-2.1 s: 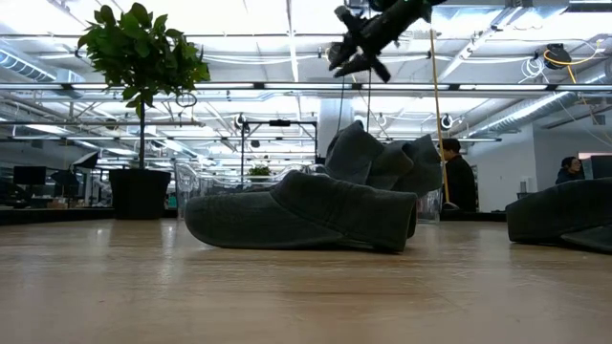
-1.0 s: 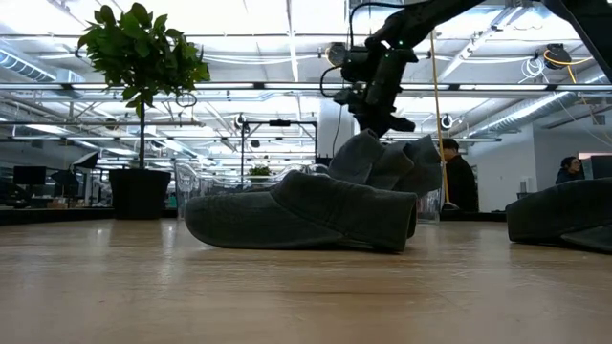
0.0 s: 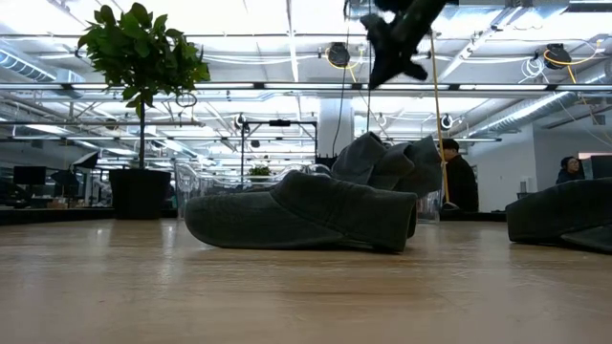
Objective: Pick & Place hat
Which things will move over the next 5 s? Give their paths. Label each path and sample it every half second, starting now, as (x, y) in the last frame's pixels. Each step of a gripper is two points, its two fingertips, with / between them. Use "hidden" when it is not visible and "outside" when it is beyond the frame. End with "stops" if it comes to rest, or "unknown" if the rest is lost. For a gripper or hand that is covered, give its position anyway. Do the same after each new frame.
robot's right gripper: (370, 85)/(370, 85) (423, 19)/(423, 19) outside outside outside outside outside outside outside outside outside

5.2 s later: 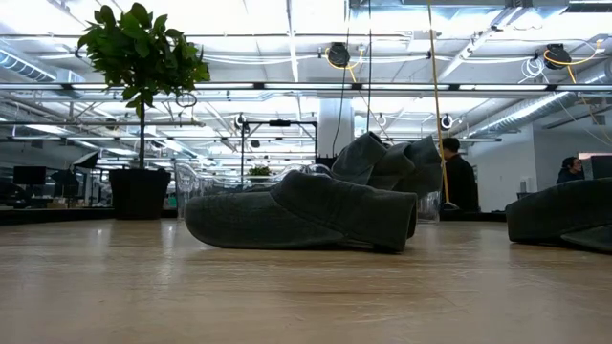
dark gray visor hat: (580, 216) (580, 216) (576, 213) (563, 208) (545, 208) (551, 168) (532, 90) (493, 29) (430, 55) (368, 24) hidden

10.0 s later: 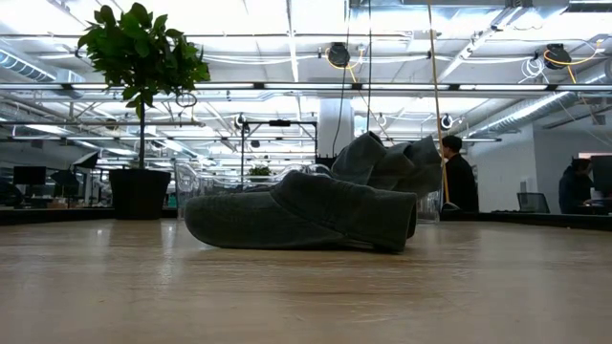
dark gray visor hat: hidden hidden hidden hidden (274, 13) (251, 57) (236, 99) (219, 134) (218, 155) (219, 163) (219, 164)
robot's left gripper: outside outside outside outside outside (272, 14)/(273, 12) (267, 58)/(268, 56) (241, 98)/(243, 98) (228, 120)/(229, 119) (221, 122)/(227, 120) (222, 119)/(239, 111)

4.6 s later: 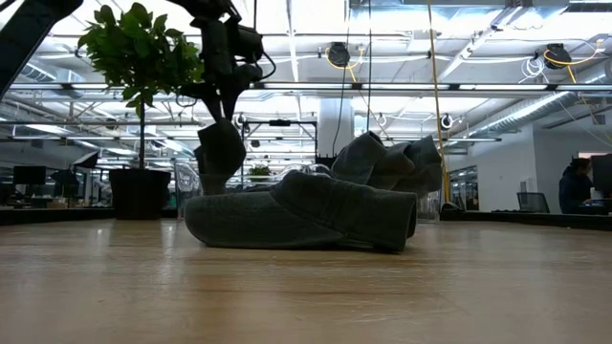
robot's left gripper: (220, 122)/(229, 120) (222, 117)/(239, 108) (239, 62)/(250, 48) outside outside outside outside outside (190, 8)/outside (179, 115)/(218, 80) (180, 173)/(223, 128)

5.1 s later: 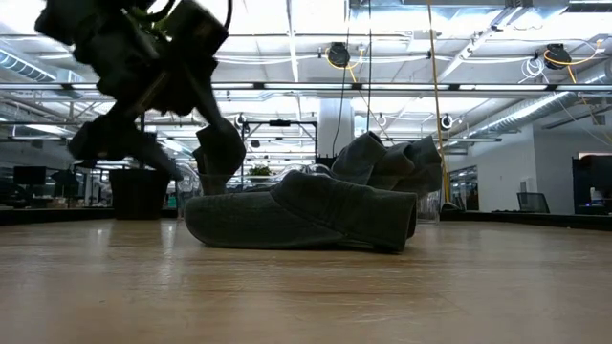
dark gray visor hat: (302, 214) (302, 214) (302, 214) (312, 212) (327, 209) hidden hidden hidden hidden hidden hidden
robot's left gripper: (185, 177)/(226, 131) (178, 209)/(217, 162) (205, 233)/(243, 185) (227, 217)/(240, 199) (252, 164)/(253, 163) (251, 16)/(251, 15) outside outside outside outside outside

